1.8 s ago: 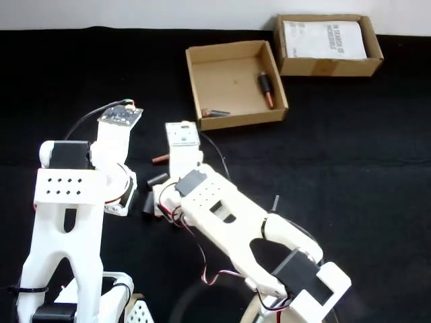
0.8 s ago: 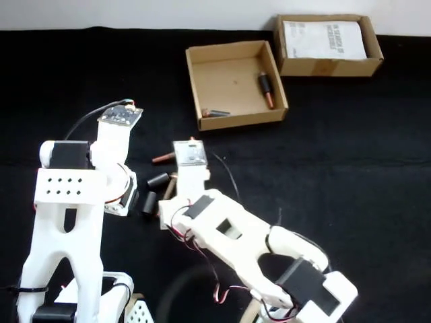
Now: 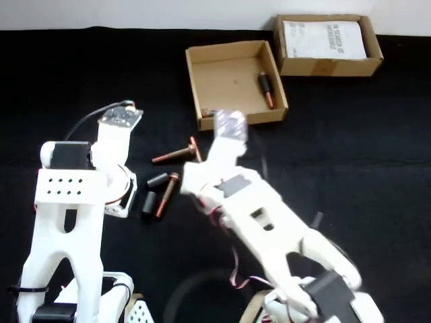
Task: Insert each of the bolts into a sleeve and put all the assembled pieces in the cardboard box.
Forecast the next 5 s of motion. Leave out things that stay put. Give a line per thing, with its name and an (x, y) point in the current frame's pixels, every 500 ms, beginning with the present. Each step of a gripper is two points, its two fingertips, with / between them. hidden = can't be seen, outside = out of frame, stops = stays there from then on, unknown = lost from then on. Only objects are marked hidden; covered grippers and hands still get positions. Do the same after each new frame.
black sleeve: hidden (233, 126) (243, 137) (266, 151) (272, 158) (274, 164) (274, 164) (274, 164) (269, 165) (258, 160) (230, 155)
copper bolt: (168, 194) (168, 194) (168, 194) (168, 194) (168, 194) (168, 194) (166, 193) (163, 189) (166, 161) hidden (188, 127)
black sleeve: (158, 180) (158, 180) hidden hidden hidden hidden hidden hidden (153, 172) (153, 172) hidden
left gripper: (121, 190)/(129, 191) (130, 191)/(138, 193) (151, 192)/(162, 196) (159, 190)/(175, 195) (159, 189)/(176, 195) (158, 190)/(175, 195) (159, 188)/(173, 192) (159, 182)/(170, 185) (164, 153)/(174, 157) (162, 114)/(173, 118) (182, 118)/(197, 122)
right gripper: (199, 177)/(212, 178) (220, 137)/(233, 137) (234, 138)/(247, 142) (255, 153)/(271, 159) (261, 160)/(279, 167) (263, 165)/(281, 173) (263, 165)/(281, 173) (263, 165)/(281, 173) (258, 166)/(275, 174) (246, 162)/(265, 167) (221, 159)/(238, 159)

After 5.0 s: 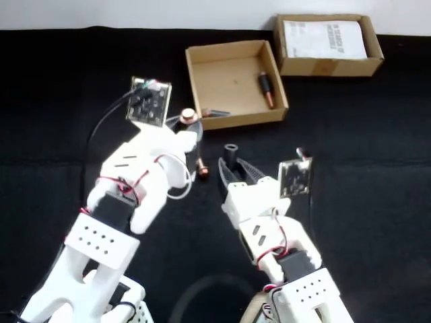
black sleeve: (230, 155) (227, 143) (226, 143) (226, 144) (225, 144) hidden hidden hidden hidden (218, 146) (223, 146)
copper bolt: (188, 127) (193, 120) (200, 119) (208, 119) (214, 118) (216, 117) (217, 117) (218, 121) (218, 133) (218, 143) (223, 145)
left gripper: (182, 118)/(197, 122) (187, 109)/(203, 114) (194, 107)/(211, 112) (201, 104)/(219, 111) (208, 102)/(226, 110) (209, 102)/(227, 110) (210, 101)/(228, 110) (211, 107)/(230, 117) (210, 121)/(234, 132) (209, 135)/(235, 147) (186, 127)/(199, 133)
right gripper: (221, 159)/(238, 159) (218, 145)/(235, 143) (217, 145)/(234, 143) (216, 146)/(232, 143) (215, 147)/(231, 143) (214, 148)/(230, 144) (212, 149)/(228, 145) (211, 150)/(228, 146) (211, 150)/(228, 146) (211, 150)/(227, 145) (215, 147)/(231, 143)

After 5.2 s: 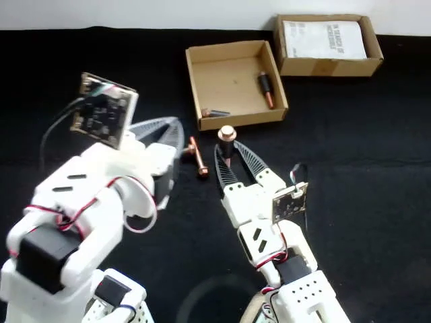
black sleeve: (226, 145) (242, 140) (241, 106) (228, 62) hidden hidden hidden hidden hidden hidden (228, 95)
copper bolt: (227, 145) (242, 139) (241, 106) (228, 66) (228, 77) (228, 86) hidden (226, 100) hidden hidden (226, 100)
left gripper: (172, 118)/(178, 120) (124, 142)/(129, 143) (115, 155)/(120, 155) (114, 162)/(119, 163) (117, 171)/(121, 172) (119, 179)/(123, 180) (119, 179)/(123, 180) (115, 181)/(119, 182) (86, 197)/(91, 196) (53, 216)/(57, 214) (42, 231)/(46, 229)
right gripper: (218, 145)/(234, 141) (232, 141)/(251, 140) (230, 109)/(250, 109) (217, 69)/(236, 69) (219, 76)/(236, 77) (221, 83)/(235, 84) (219, 92)/(236, 93) (212, 88)/(231, 89) (193, 92)/(213, 91) (174, 109)/(195, 105) (167, 156)/(187, 150)

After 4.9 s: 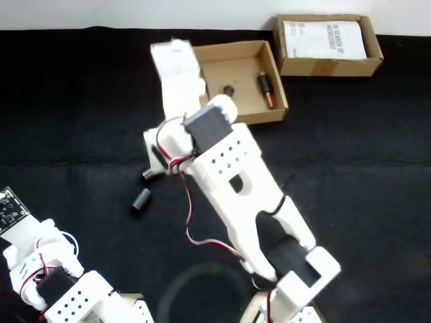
black sleeve: (153, 172) (153, 172) (153, 172) hidden hidden hidden hidden hidden hidden (335, 128) (326, 176)
left gripper: (42, 231)/(46, 228) (44, 233)/(48, 230) (44, 233)/(48, 230) (45, 233)/(49, 231) (46, 233)/(50, 231) (46, 233)/(50, 231) (46, 233)/(50, 231) (46, 233)/(50, 231) (53, 231)/(57, 229) (89, 219)/(94, 219) (104, 193)/(110, 194)
right gripper: (166, 153)/(187, 147) (169, 165)/(188, 163) (163, 176)/(182, 178) (144, 168)/(164, 169) (143, 172)/(162, 170) (150, 147)/(167, 147) (158, 122)/(173, 123) (178, 93)/(192, 96) (245, 67)/(264, 72) (307, 108)/(331, 116) (313, 167)/(337, 174)

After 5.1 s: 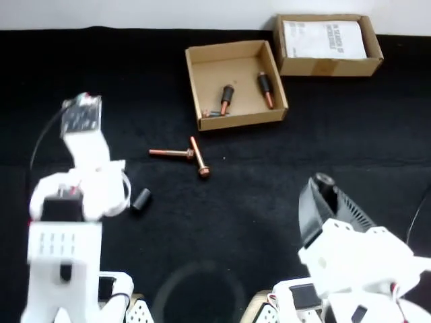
black sleeve: (324, 188) (332, 199) (340, 189) (343, 186) (352, 181) (353, 177) (353, 177) (351, 178) (348, 180) stops
copper bolt: (172, 153) (172, 153) (172, 153) (172, 153) (171, 155) (171, 158) (171, 158) (171, 158) (172, 159) (171, 163) (170, 166)
left gripper: (106, 187)/(112, 188) (152, 166)/(160, 169) (165, 147)/(173, 161) (171, 145)/(176, 164) (173, 146)/(175, 164) (172, 150)/(172, 167) (173, 151)/(172, 167) (173, 152)/(172, 167) (176, 153)/(175, 166) (177, 154)/(174, 169) (174, 158)/(170, 173)
right gripper: (311, 180)/(335, 186) (321, 189)/(342, 196) (330, 180)/(350, 187) (333, 176)/(352, 184) (344, 171)/(361, 180) (345, 167)/(362, 176) (345, 167)/(362, 176) (343, 168)/(360, 177) (340, 170)/(358, 178) stops

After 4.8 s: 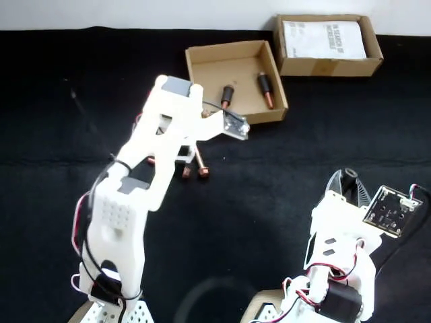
black sleeve: (348, 180) (344, 184) (343, 184) (338, 178) (332, 171) (298, 172) (258, 174) (234, 157) (228, 150) (229, 152) (232, 155)
copper bolt: (170, 166) (170, 166) (170, 166) hidden hidden (168, 103) (151, 109) (142, 107) (156, 85) (209, 100) (205, 135)
left gripper: (175, 155)/(171, 172) (172, 161)/(168, 176) (173, 163)/(169, 172) (175, 143)/(174, 152) (177, 122)/(178, 131) (170, 102)/(177, 107) (146, 97)/(158, 100) (134, 92)/(150, 95) (149, 76)/(166, 79) (202, 87)/(219, 94) (197, 118)/(217, 132)
right gripper: (340, 170)/(358, 178) (336, 174)/(354, 182) (335, 175)/(353, 182) (329, 169)/(347, 176) (323, 163)/(341, 170) (287, 165)/(306, 169) (248, 170)/(266, 168) (224, 157)/(243, 150) (219, 149)/(237, 142) (220, 151)/(238, 145) (222, 153)/(240, 148)

